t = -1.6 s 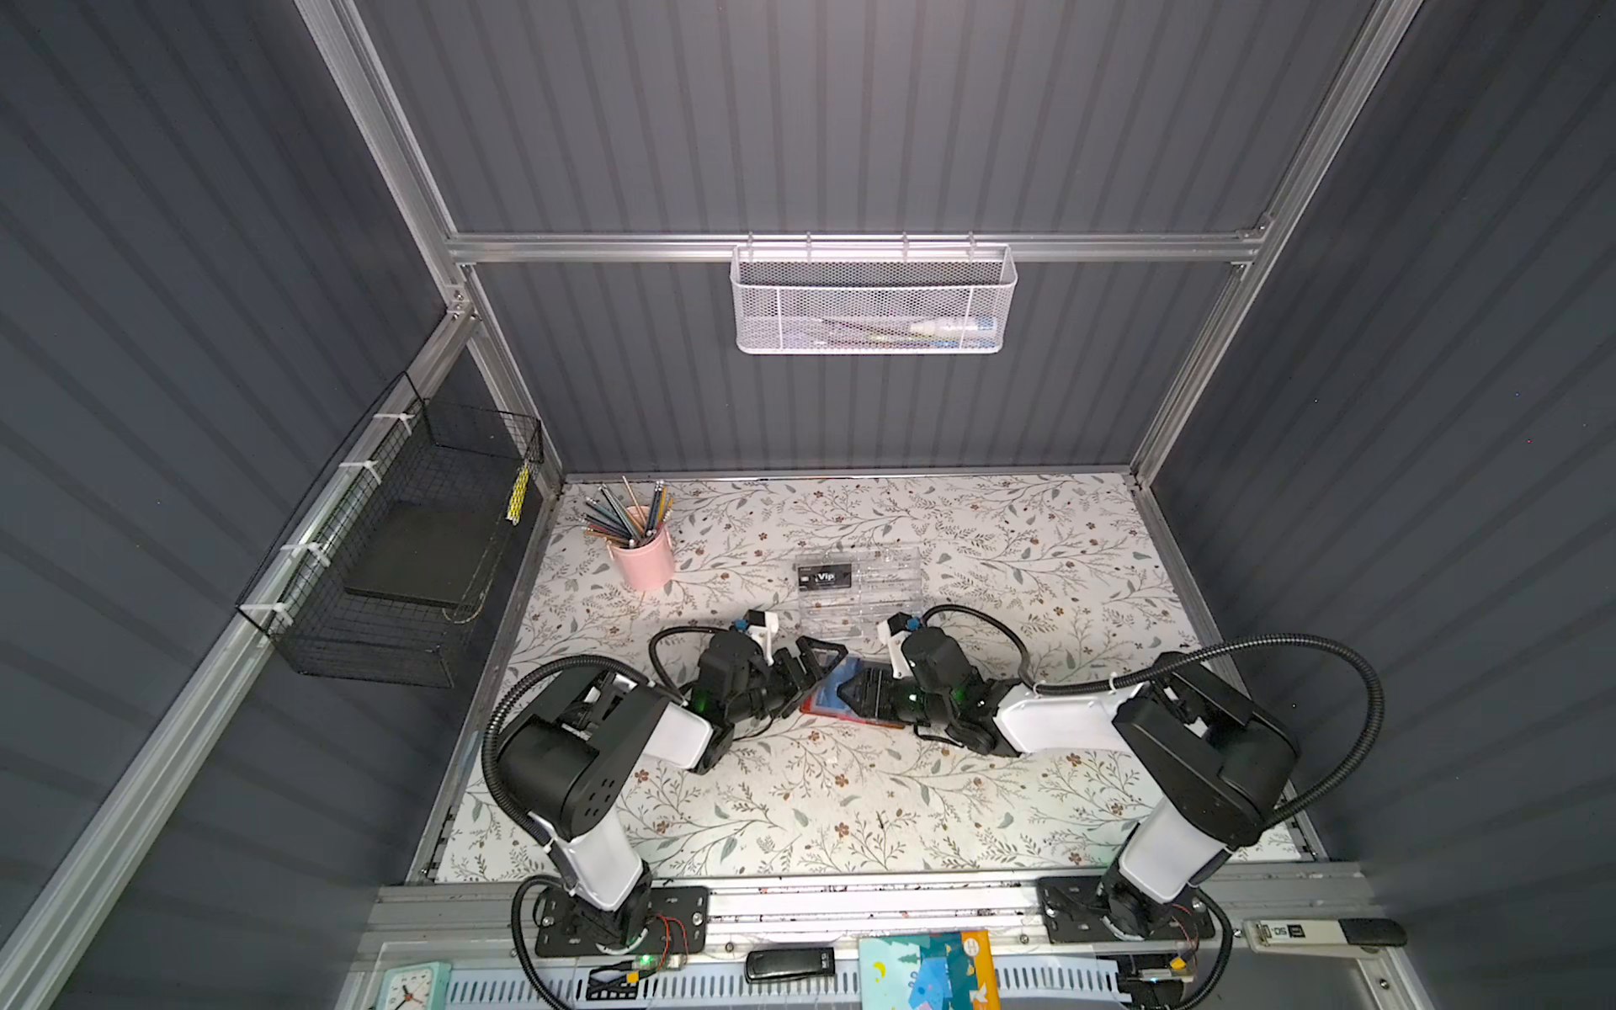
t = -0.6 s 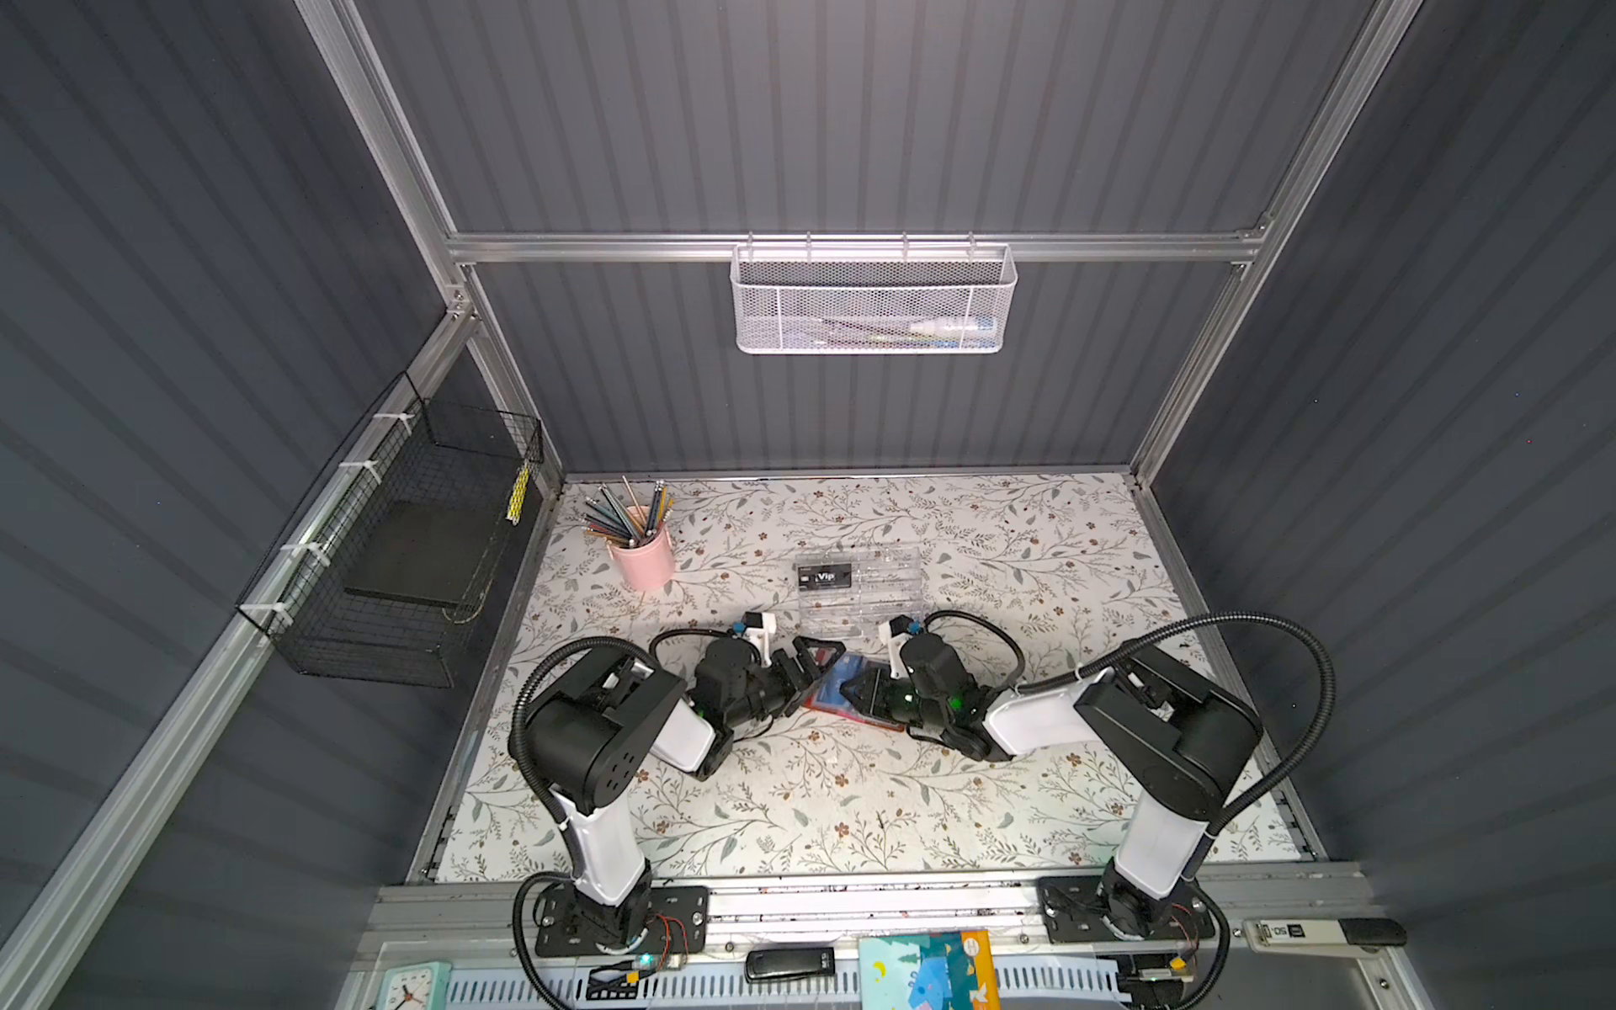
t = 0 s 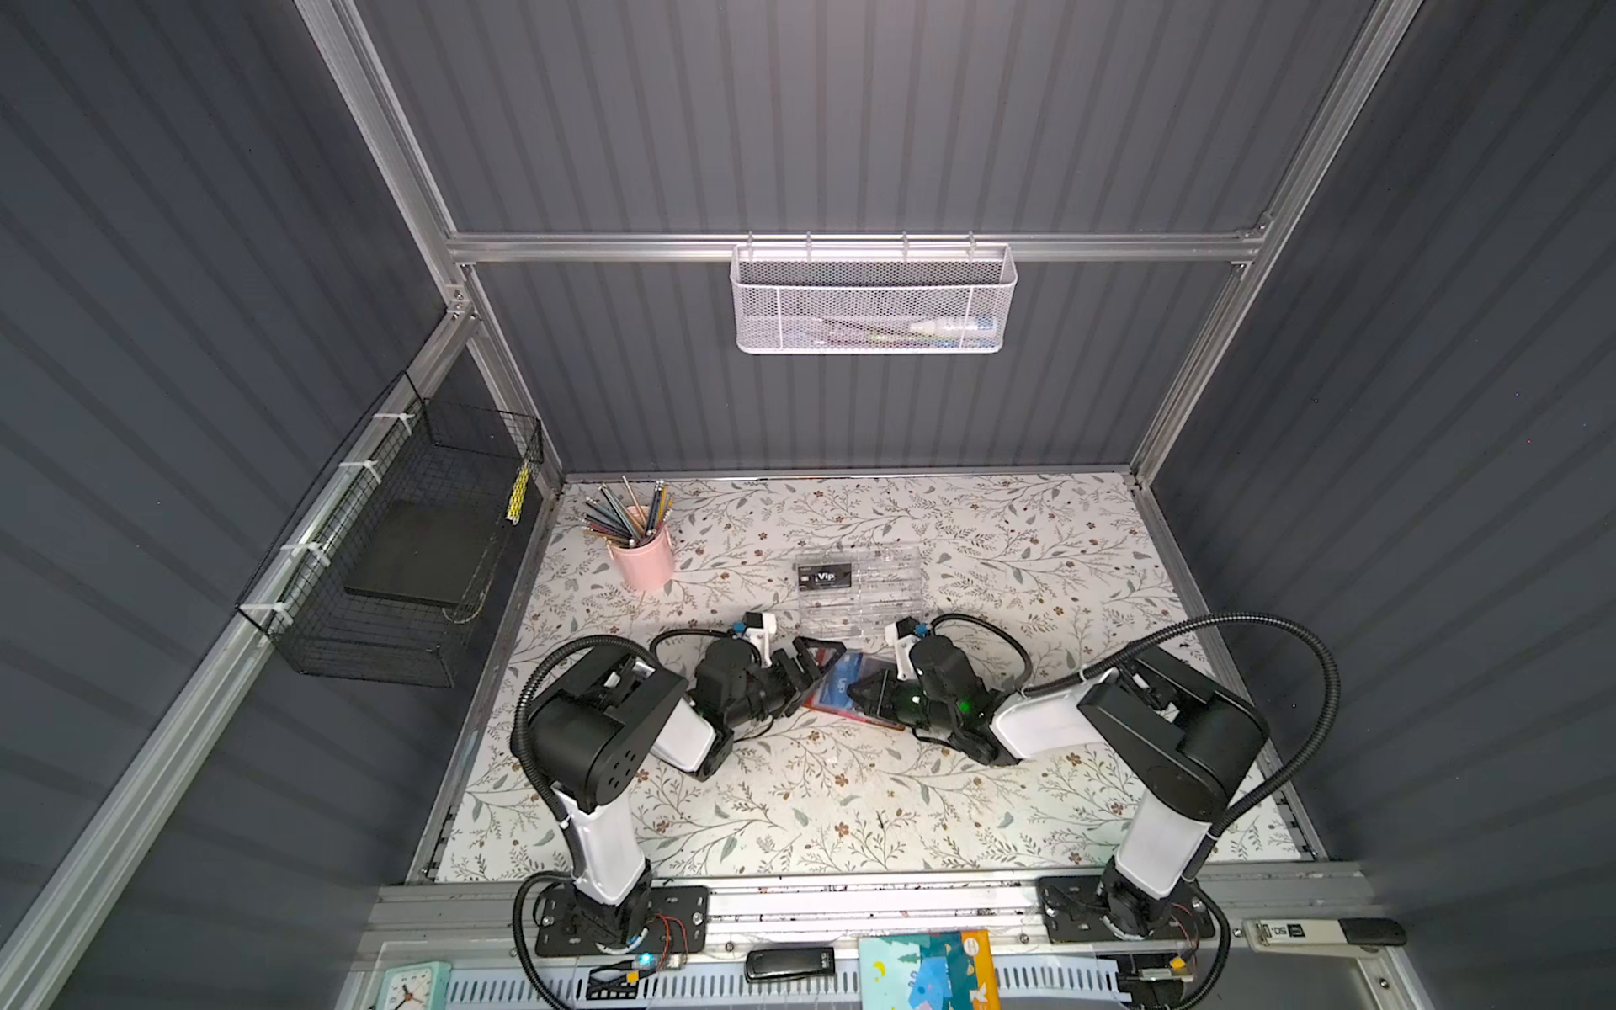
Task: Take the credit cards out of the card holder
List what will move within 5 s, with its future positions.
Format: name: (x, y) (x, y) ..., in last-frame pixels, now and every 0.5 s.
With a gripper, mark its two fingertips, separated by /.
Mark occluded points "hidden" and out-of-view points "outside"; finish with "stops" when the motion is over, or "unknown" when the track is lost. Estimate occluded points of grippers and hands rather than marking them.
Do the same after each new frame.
blue credit card: (853, 674) (862, 675) (870, 677) (878, 646) (885, 611) (862, 605) (838, 600) (826, 590) (832, 597) (829, 589) (826, 584)
robot's left gripper: (821, 678)/(844, 650) (820, 679)/(844, 650) (814, 683)/(841, 654) (804, 686)/(837, 659) (784, 682)/(825, 658) (776, 690)/(820, 667) (758, 685)/(802, 659) (769, 666)/(810, 647) stops
robot's right gripper: (849, 690)/(850, 691) (857, 690)/(859, 691) (873, 691)/(874, 692) (893, 663)/(895, 663) (903, 620)/(905, 619) (874, 594)/(875, 592) (845, 586)/(846, 584) (843, 589)/(843, 587) (847, 598)/(847, 596) (844, 591)/(844, 589) (839, 583)/(838, 581)

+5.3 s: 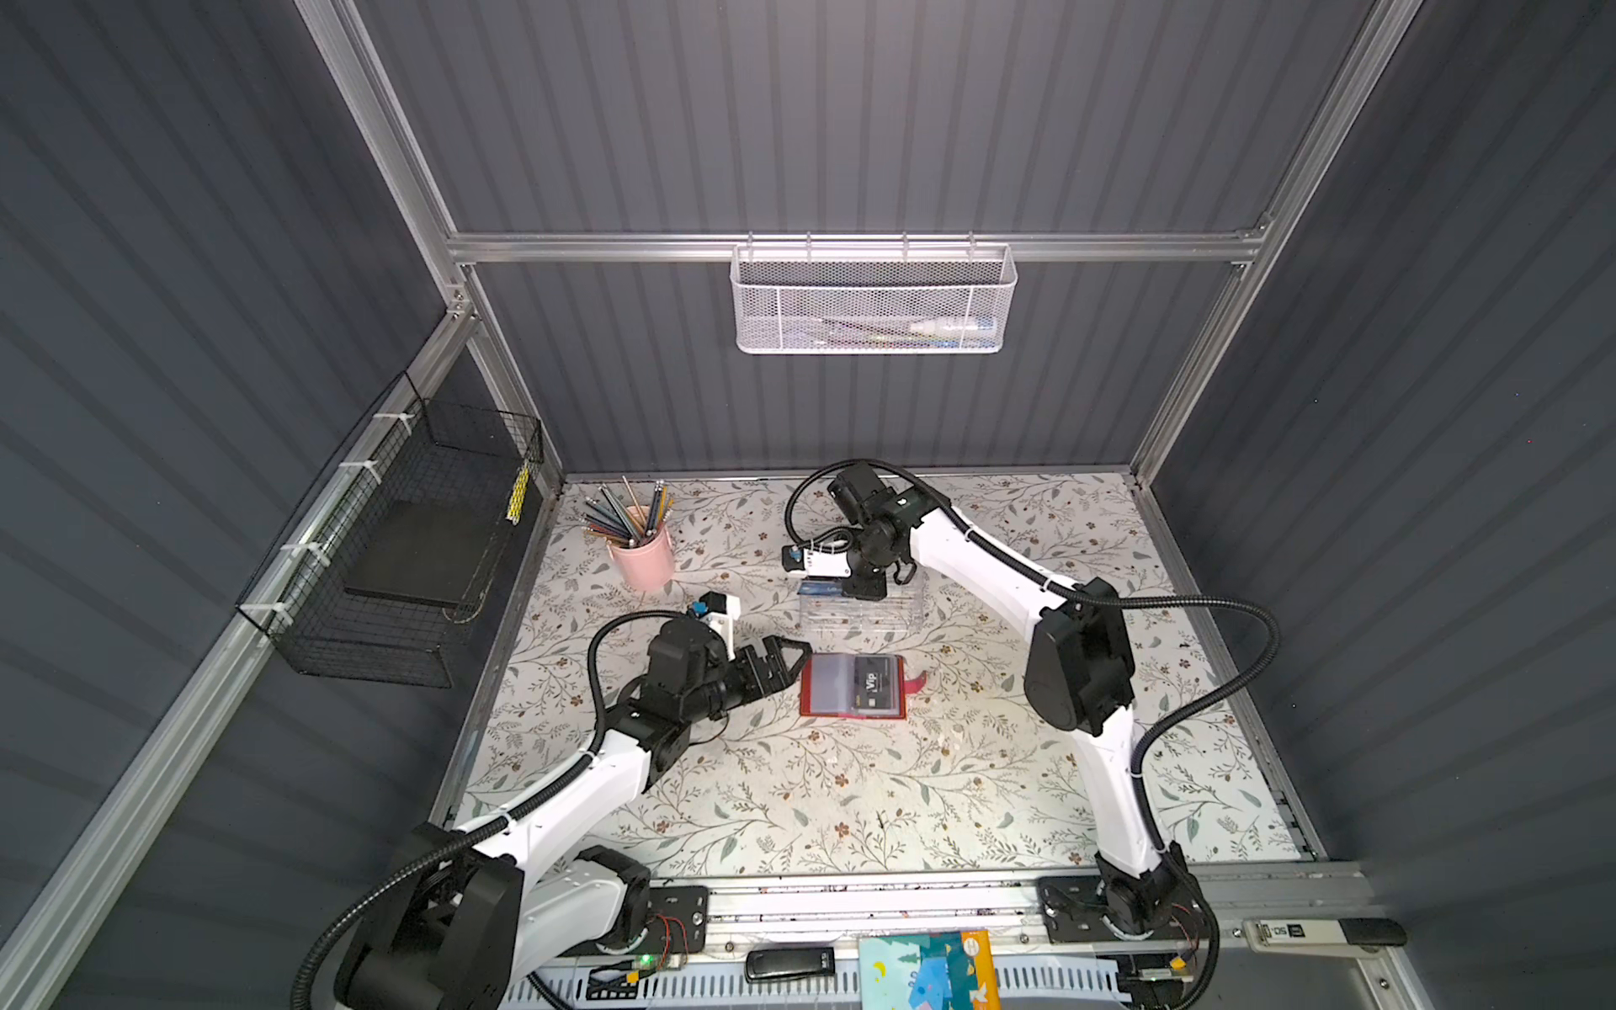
robot's left gripper: (769, 667)/(809, 649) (768, 667)/(808, 649) (767, 666)/(807, 648) (766, 663)/(806, 645) (764, 662)/(803, 643) (764, 666)/(804, 647) (764, 668)/(804, 648) (762, 667)/(802, 648) (797, 630)/(836, 607) (823, 612)/(863, 589) (828, 609)/(869, 586)
robot's right gripper: (840, 586)/(840, 584) (849, 583)/(849, 581) (845, 587)/(845, 586) (839, 587)/(839, 585) (837, 589)/(837, 582) (833, 590)/(833, 577) (832, 574)/(834, 551) (843, 557)/(877, 505) (907, 587)/(960, 570) (911, 603)/(954, 603) (911, 618)/(953, 619)

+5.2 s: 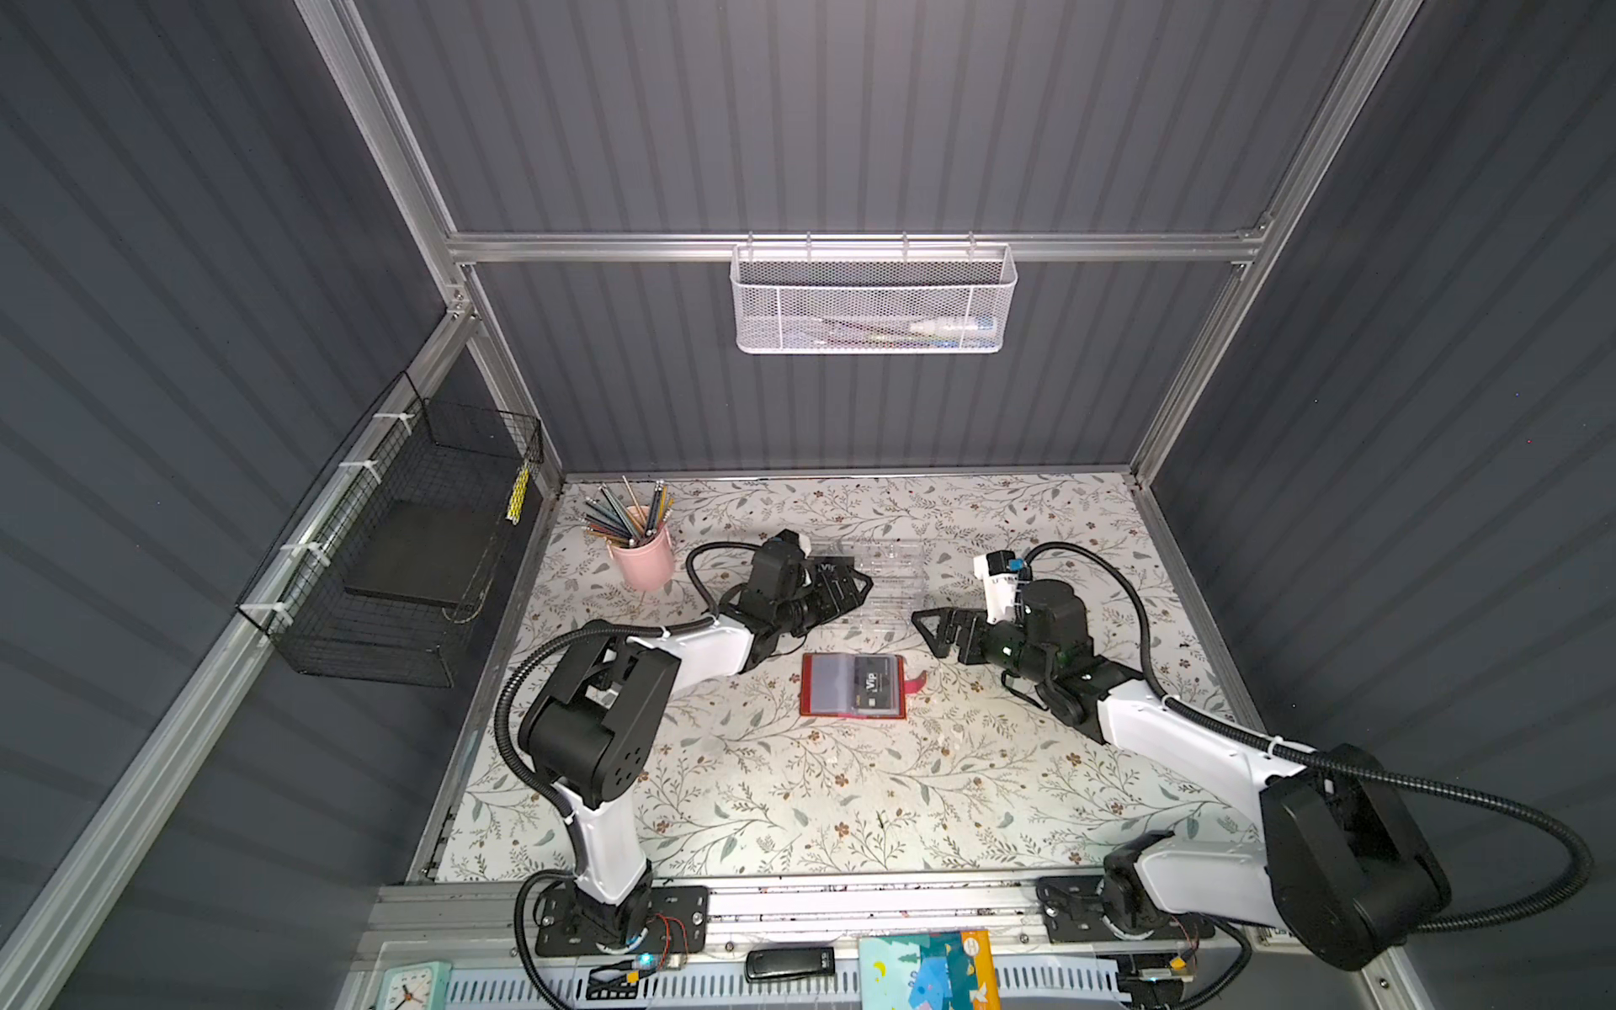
robot's left gripper: (831, 605)/(871, 582) (830, 595)/(872, 573) (827, 588)/(870, 568) (827, 584)/(870, 563) (816, 642)/(856, 622) (821, 646)/(858, 627) (828, 661)/(866, 640) (842, 672)/(875, 650) (845, 669)/(874, 650) stops
robot's right gripper: (914, 617)/(957, 617) (909, 620)/(953, 617) (906, 631)/(954, 627) (914, 638)/(964, 634) (883, 669)/(931, 661) (861, 677)/(905, 672) (868, 683)/(911, 682) (873, 681)/(913, 681) (890, 682)/(908, 683) stops

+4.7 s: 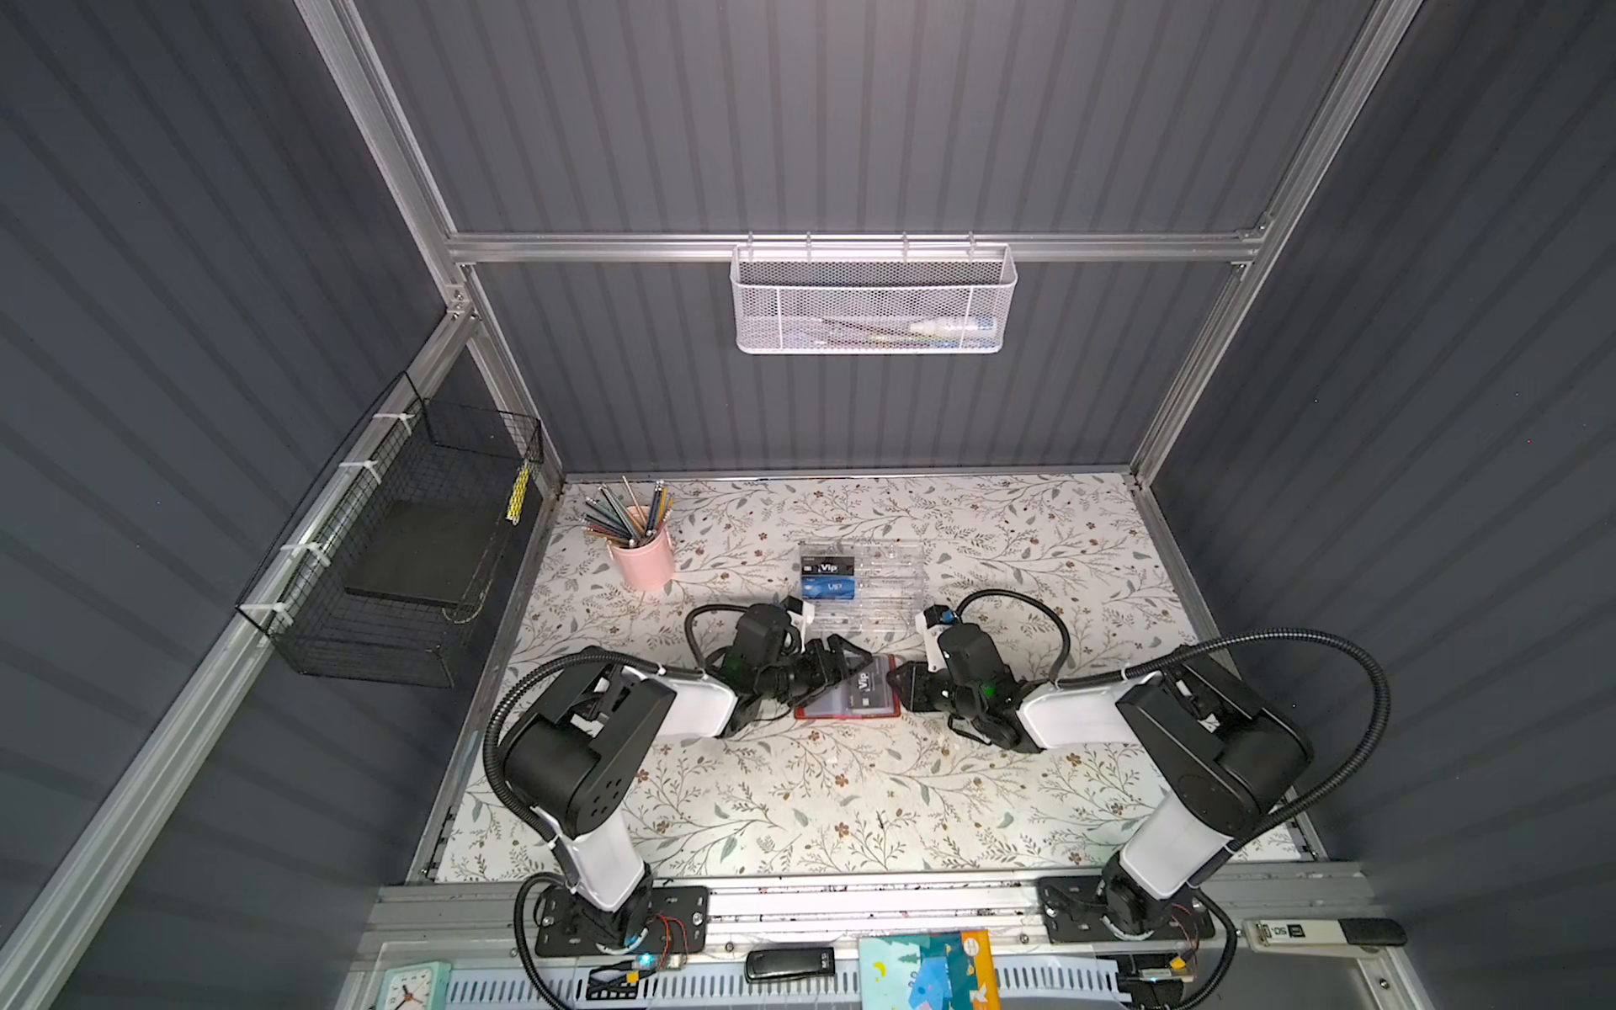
robot's left gripper: (842, 678)/(872, 659) (843, 682)/(866, 666) (844, 684)/(861, 674) (845, 681)/(857, 673) (846, 677)/(854, 672) (844, 680)/(849, 677) (845, 676)/(848, 674) (844, 676)/(846, 675) stops

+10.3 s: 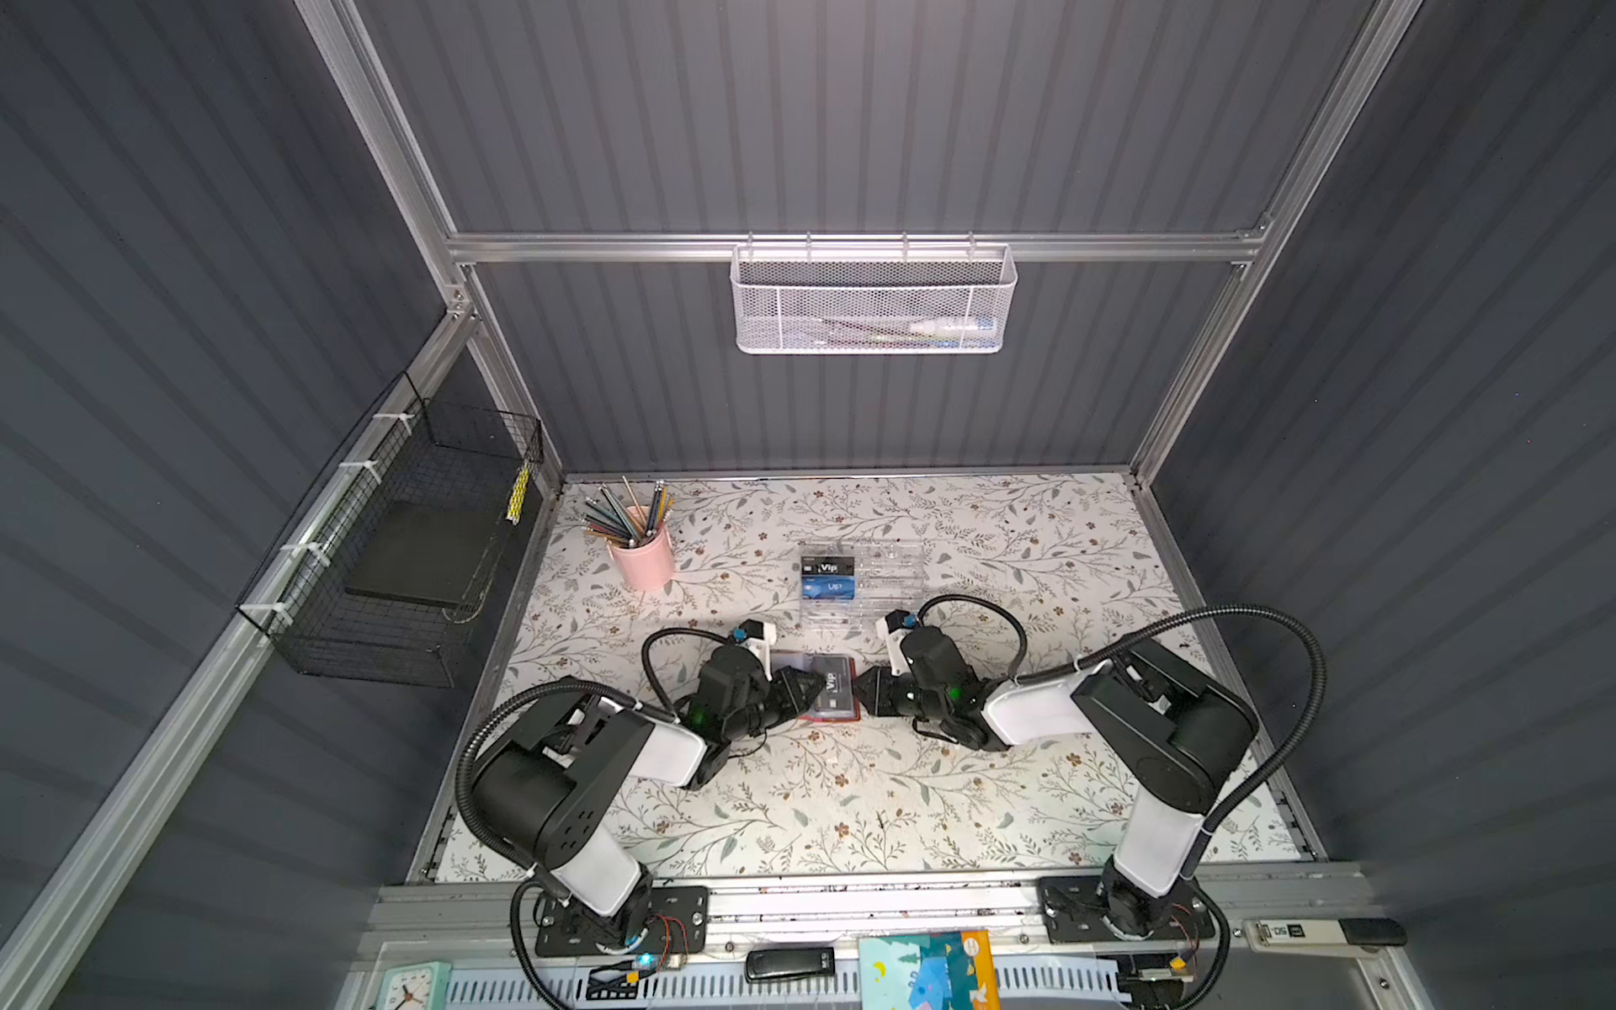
robot's left gripper: (819, 684)/(826, 680) (821, 682)/(823, 681) (820, 683)/(821, 683) (818, 684)/(820, 683) (815, 684)/(816, 684) (814, 685)/(815, 685) (804, 688)/(804, 688) (794, 682)/(795, 681) (791, 673)/(791, 673) (785, 670)/(786, 669) (762, 678)/(792, 666)

